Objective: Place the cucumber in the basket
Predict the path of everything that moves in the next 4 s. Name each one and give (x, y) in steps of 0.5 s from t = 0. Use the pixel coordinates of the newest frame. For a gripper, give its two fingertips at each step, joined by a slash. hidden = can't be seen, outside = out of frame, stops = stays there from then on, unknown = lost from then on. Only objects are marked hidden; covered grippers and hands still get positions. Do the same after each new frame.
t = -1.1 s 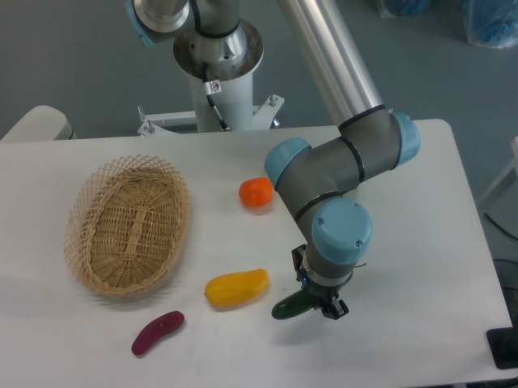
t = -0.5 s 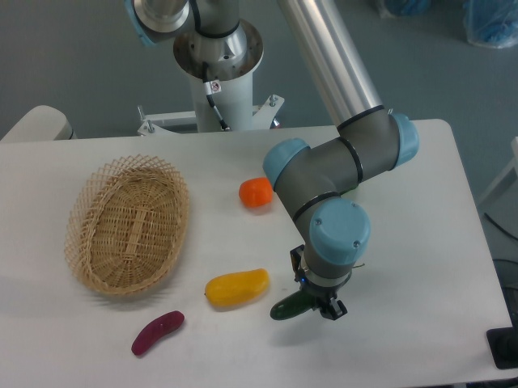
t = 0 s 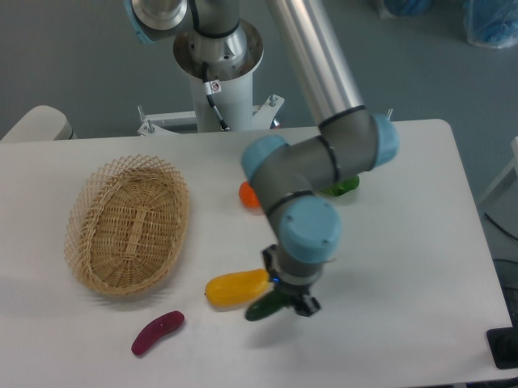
dark green cucumber: (286, 294) (206, 263) (159, 232) (140, 226) (146, 238) stops
gripper: (290, 301)/(285, 293) (209, 269)/(204, 262) (163, 239)/(158, 233) (144, 231)/(138, 224) (153, 248)/(126, 219) (168, 258)/(139, 228) (216, 275)/(187, 242) (296, 311)/(267, 273) (323, 322)/(298, 281)

